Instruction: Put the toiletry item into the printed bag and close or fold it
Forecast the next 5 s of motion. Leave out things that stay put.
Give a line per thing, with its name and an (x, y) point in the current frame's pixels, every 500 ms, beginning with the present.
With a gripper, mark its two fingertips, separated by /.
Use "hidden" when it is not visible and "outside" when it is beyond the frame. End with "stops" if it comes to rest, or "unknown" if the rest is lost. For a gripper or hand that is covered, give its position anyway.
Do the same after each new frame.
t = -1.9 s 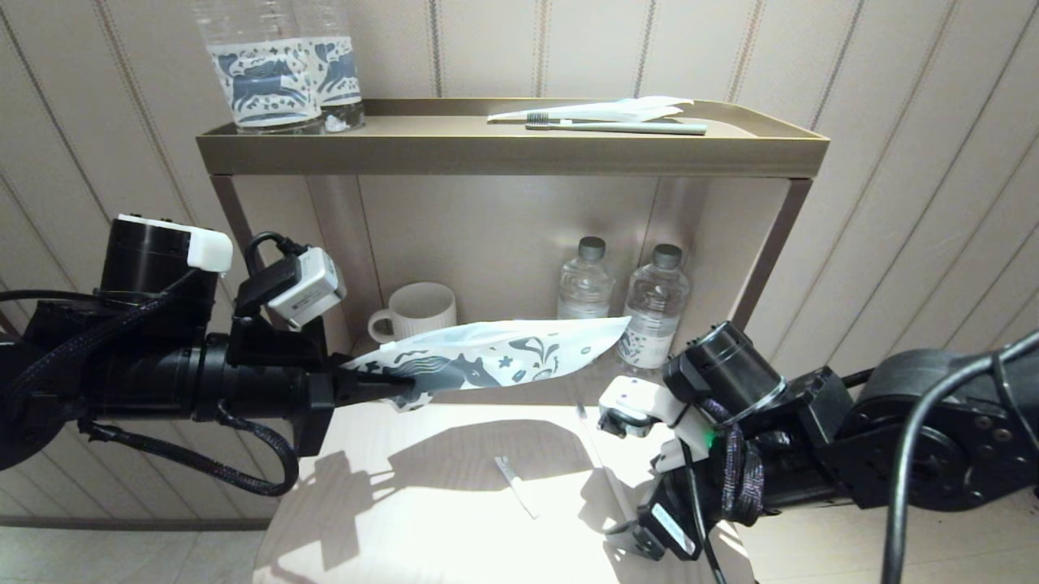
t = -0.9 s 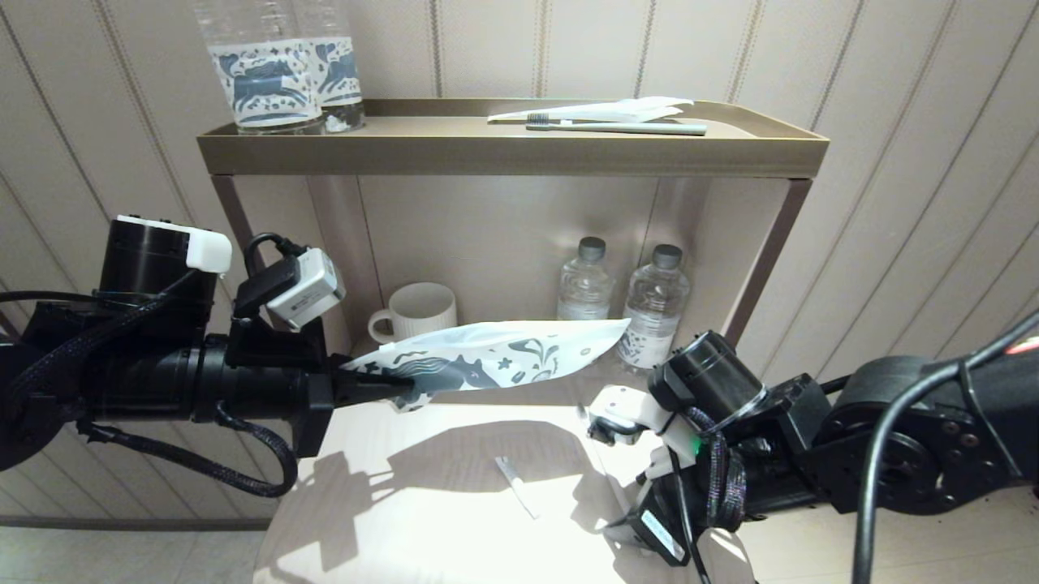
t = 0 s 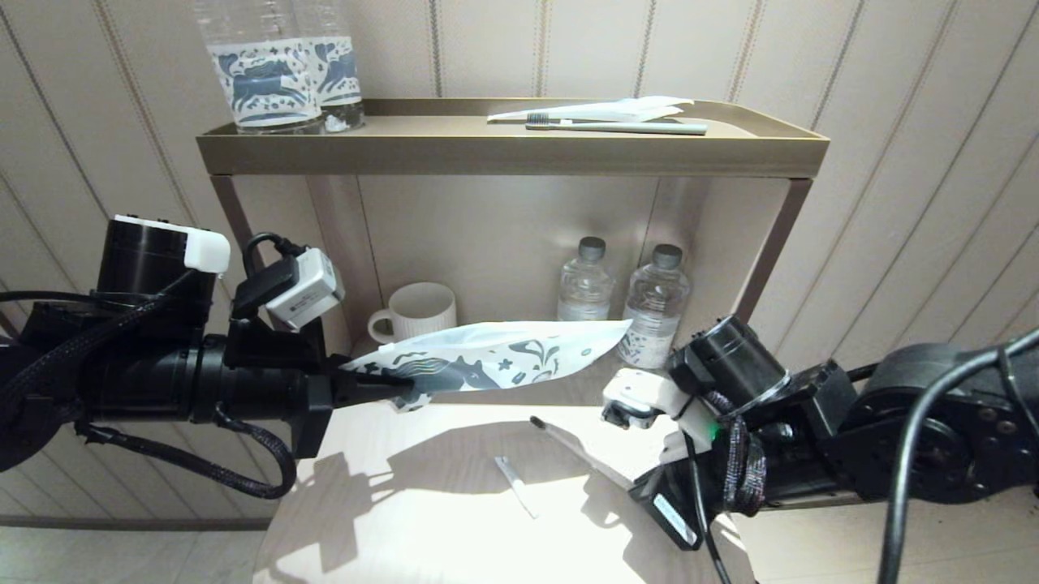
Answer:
blue and white printed bag: (484, 359) (485, 356) (472, 362) (516, 384) (545, 399) (549, 403) (551, 410) (561, 424) (565, 435) stops
white toothbrush: (596, 462) (651, 434) (722, 420) (727, 441) (728, 462) (714, 471) (683, 462) (647, 449) (620, 444) (603, 441) (590, 436)
robot's left gripper: (412, 384)/(412, 386) (414, 373)/(415, 374) (405, 372)/(405, 374) (472, 395)/(472, 397) (492, 400)/(493, 402) (494, 406)/(495, 408) (493, 412)/(494, 415) (497, 423)/(497, 425) (497, 439)/(497, 442) (502, 446)/(503, 449) (506, 457)/(507, 459)
robot's right gripper: (635, 492)/(637, 488) (689, 461)/(691, 457) (761, 450)/(763, 446) (758, 434)/(759, 429) (794, 496)/(794, 490) (767, 495)/(767, 489) (730, 480)/(731, 475) (693, 461)/(694, 456) (655, 452)/(656, 448) (641, 446)/(643, 442) (635, 462)/(655, 412)

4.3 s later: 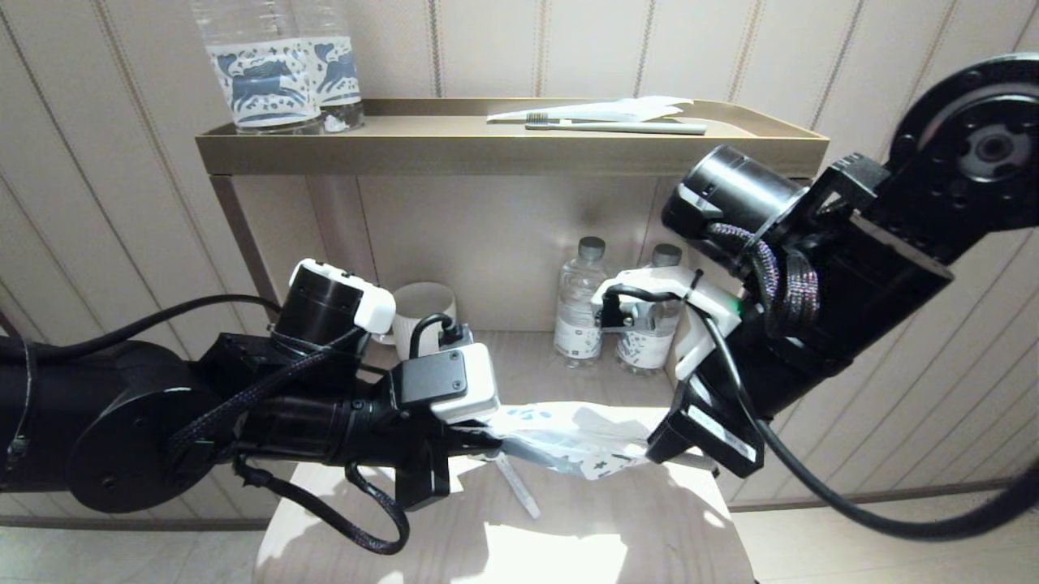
blue and white printed bag: (565, 440) (565, 437) (565, 434) (558, 412) (549, 388) (474, 367) (375, 348) (347, 343) (346, 349) (348, 353) (350, 357)
white toothbrush: (609, 443) (596, 438) (583, 434) hidden hidden hidden hidden hidden hidden hidden hidden
robot's left gripper: (499, 442)/(500, 445) (505, 448)/(505, 451) (506, 464)/(506, 466) (505, 470)/(506, 472) (491, 419)/(492, 421) (373, 374)/(374, 376) (312, 389)/(313, 390) (297, 391)/(298, 392) (297, 399)/(299, 399) (301, 406)/(302, 407) (301, 411)/(303, 411)
robot's right gripper: (649, 453)/(650, 448) (631, 459)/(644, 425) (641, 453)/(667, 392) (654, 440)/(684, 369) (683, 424)/(713, 363) (720, 403)/(722, 401) (651, 429)/(653, 427) (565, 435)/(567, 433) (512, 456)/(550, 420) (498, 474)/(550, 423) (491, 491)/(548, 433)

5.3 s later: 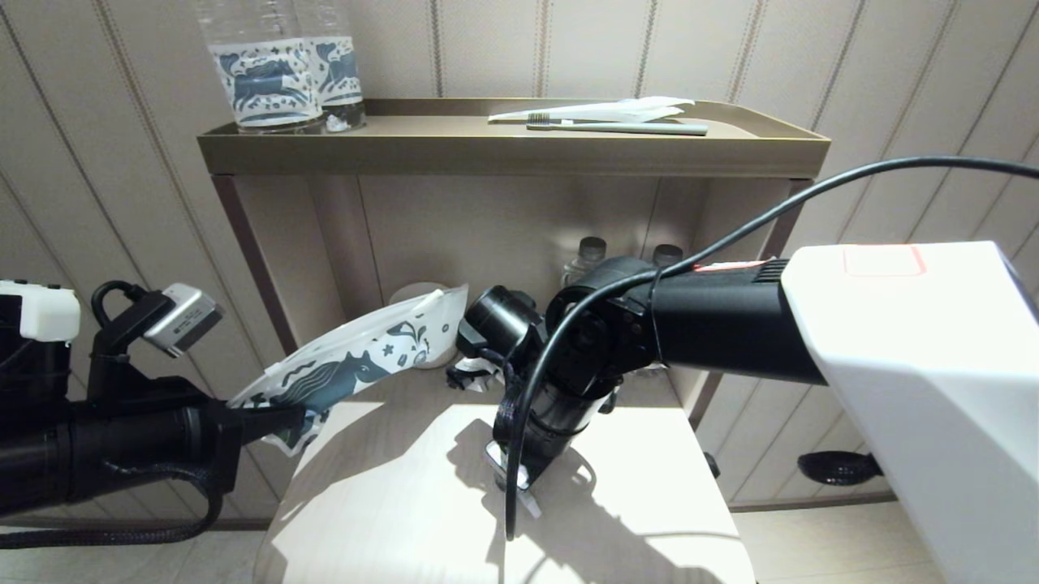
blue and white printed bag: (351, 360) (354, 363) (366, 380) (402, 406) (483, 445) (556, 464) (568, 462) (571, 458) stops
small white toothpaste tube: (516, 487) (545, 468) (595, 437) (635, 393) (646, 362) (639, 372) (639, 426) (631, 454) (604, 445) (591, 437) (582, 435)
robot's left gripper: (302, 412)/(304, 413) (304, 415)/(306, 416) (311, 426)/(312, 427) (332, 446)/(333, 448) (408, 448)/(408, 450) (476, 460)/(476, 462) (490, 458)/(490, 460) stops
robot's right gripper: (502, 485)/(541, 443) (525, 455)/(527, 453) (570, 419)/(572, 418) (611, 372)/(613, 371) (621, 335)/(623, 333) (607, 349)/(609, 347) (608, 419)/(609, 417) (610, 445)/(611, 442) (570, 438)/(571, 436) (561, 423)/(562, 421) (550, 412)/(551, 409)

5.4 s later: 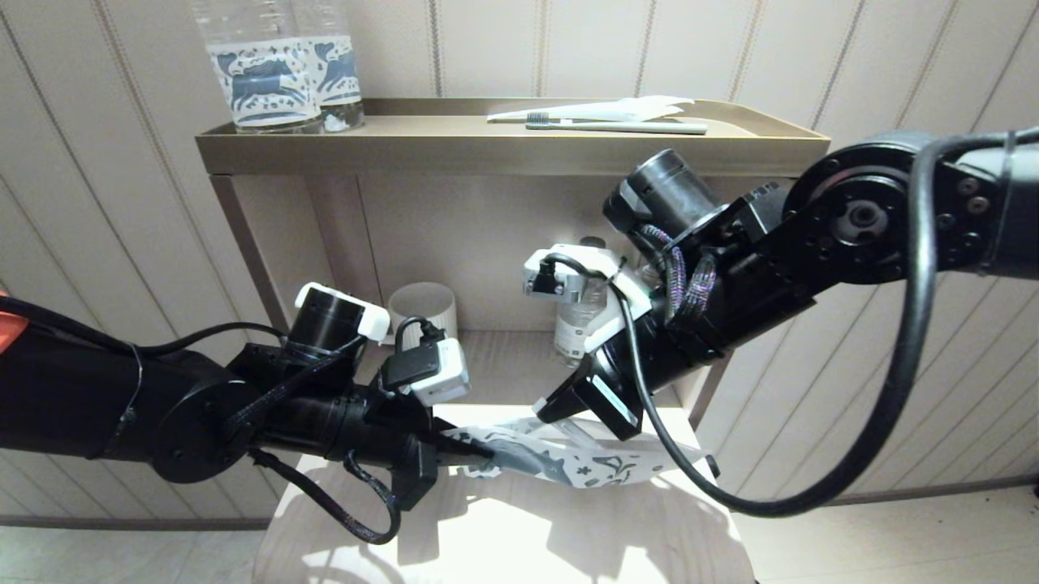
blue and white printed bag: (575, 454) (575, 460) (576, 458) (579, 454) (581, 450) (581, 445) (581, 444) (581, 446) (580, 438) (576, 422) (580, 428)
small white toothpaste tube: (575, 433) (588, 448) (591, 451) (592, 452) (592, 453) (593, 454) (594, 458) (596, 461) (596, 458) hidden hidden
robot's left gripper: (492, 455)/(492, 457) (492, 454)/(492, 456) (493, 450)/(493, 452) (495, 443)/(495, 445) (496, 435)/(497, 437) (498, 423)/(498, 425) (496, 419)/(497, 421) (496, 420)/(497, 422) (496, 419)/(497, 420) (496, 420)/(496, 421) (497, 431)/(497, 433)
robot's right gripper: (542, 416)/(543, 414) (557, 437)/(558, 435) (566, 440)/(567, 438) (566, 440)/(567, 437) (560, 436)/(560, 433) (560, 440)/(561, 437) (561, 443)/(562, 441) (564, 445)/(565, 442) (566, 444)/(567, 439) (559, 469)/(575, 414) (580, 461)/(600, 379)

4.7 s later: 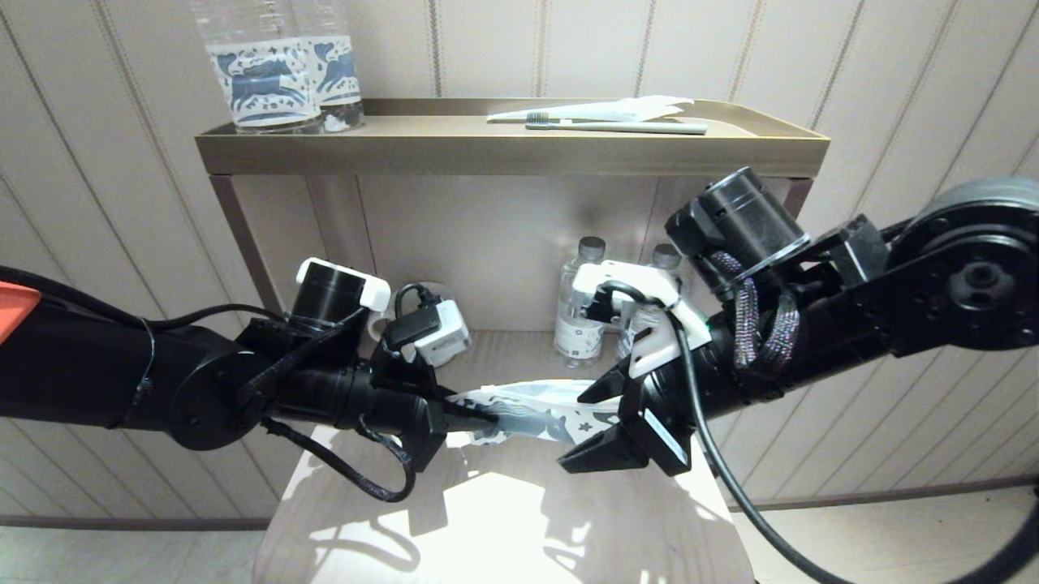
blue and white printed bag: (575, 417) (583, 433) (603, 429) (619, 437) (629, 441) (639, 439) (646, 432) (646, 431) (643, 425) stops
robot's left gripper: (496, 421)/(497, 423) (499, 430)/(499, 431) (511, 420)/(511, 422) (534, 424)/(535, 426) (536, 421)/(537, 422) stops
robot's right gripper: (562, 466)/(581, 402) (586, 460)/(606, 372) (565, 437)/(581, 356) (572, 396)/(582, 361) (558, 390)/(564, 369) (537, 418)/(552, 366) (524, 421)/(544, 358) (519, 412)/(539, 356) (529, 387)/(531, 383) (534, 387)/(535, 384) (574, 392)/(575, 388)

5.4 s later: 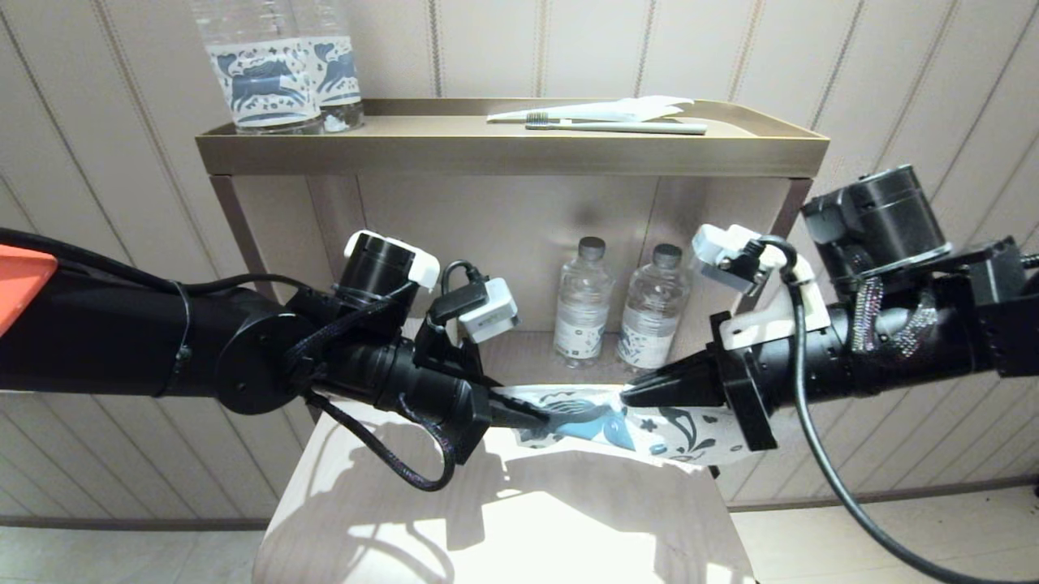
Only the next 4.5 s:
blue and white printed bag: (633, 425) (633, 428) (633, 428) (632, 428) (627, 425) (575, 420) (523, 416) (508, 416) stops
robot's left gripper: (541, 418)/(542, 419) (537, 419)/(537, 420) (536, 418)/(537, 420) (537, 418)/(537, 419) (535, 419)/(536, 420) (478, 414)/(479, 415) (448, 424)/(449, 426) (443, 410)/(460, 438) (426, 378)/(456, 428) (382, 429)/(384, 433)
robot's right gripper: (628, 395)/(629, 391) (697, 406)/(697, 402) (743, 422)/(744, 418) (759, 421)/(760, 416) (759, 434)/(767, 389) (787, 416)/(791, 380) (791, 400)/(792, 398) (790, 405)/(790, 404) (787, 407)/(787, 406) (793, 418)/(793, 416)

